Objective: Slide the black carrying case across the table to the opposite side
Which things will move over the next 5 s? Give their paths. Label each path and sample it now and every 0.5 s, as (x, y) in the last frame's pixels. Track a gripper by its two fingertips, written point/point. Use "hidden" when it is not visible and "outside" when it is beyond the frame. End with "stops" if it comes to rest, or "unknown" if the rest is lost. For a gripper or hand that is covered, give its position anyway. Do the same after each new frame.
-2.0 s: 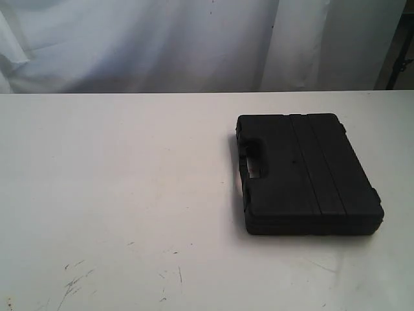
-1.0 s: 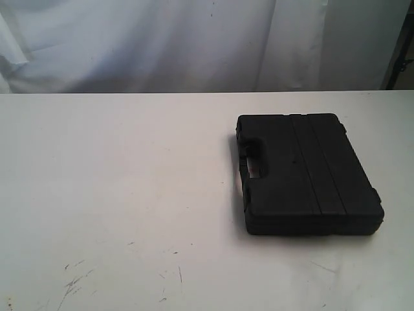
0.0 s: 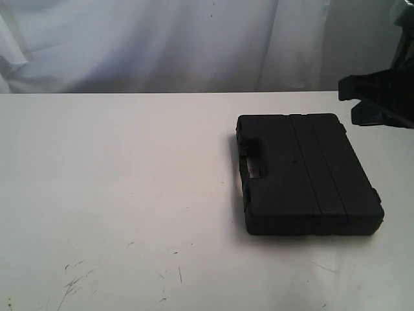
black carrying case: (305, 174) (305, 174) (305, 174) (305, 174) (305, 174) (305, 174) (305, 174) (286, 176) (253, 180) (235, 183) (227, 185)
right gripper: (353, 122)/(360, 125) (334, 111)/(342, 113) (272, 116)/(278, 119) (255, 131)/(260, 133) (245, 154)/(252, 155) (236, 160)/(253, 160) (234, 171)/(253, 171) (218, 179)/(230, 179) (187, 183)/(196, 184) (170, 184)/(179, 186) (162, 187)/(171, 188)

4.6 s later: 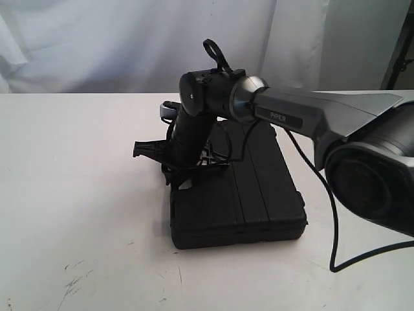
black carrying case: (232, 183) (226, 185) (217, 184) (207, 182) (199, 180) (196, 179) (195, 178) stops
right gripper: (168, 185)/(176, 187) (161, 187)/(170, 189) (153, 185)/(162, 186) (143, 181)/(152, 183) (136, 177)/(146, 180) (135, 174)/(144, 177) (126, 168)/(144, 174) (119, 148)/(138, 153) (148, 85)/(157, 88) (213, 74)/(221, 76) (294, 87)/(302, 89)

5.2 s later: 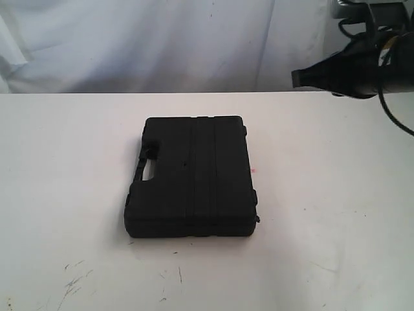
right gripper: (332, 94)/(340, 96) (365, 71)/(373, 73) (388, 58)/(395, 62) outside outside outside outside outside outside outside outside

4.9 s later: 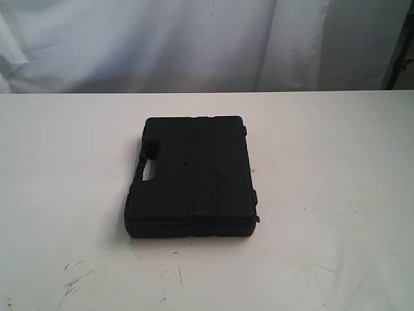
left gripper: outside outside outside outside outside outside outside (39, 92)/(45, 89) (85, 100)/(91, 97) (104, 122)/(119, 118) (109, 145)/(138, 140)

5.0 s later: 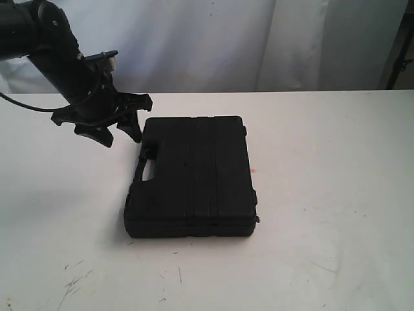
black carrying case: (193, 177) (193, 177) (193, 177) (193, 177) (173, 180) (148, 181) (115, 178) (96, 176) (92, 175) stops
left gripper: (109, 146)/(139, 142) (118, 163)/(144, 158) (127, 169)/(145, 165) (135, 174)/(145, 172) (120, 176)/(129, 174) (96, 178)/(105, 176) (62, 177)/(73, 175) (47, 174)/(56, 172) (34, 169)/(56, 166) outside outside

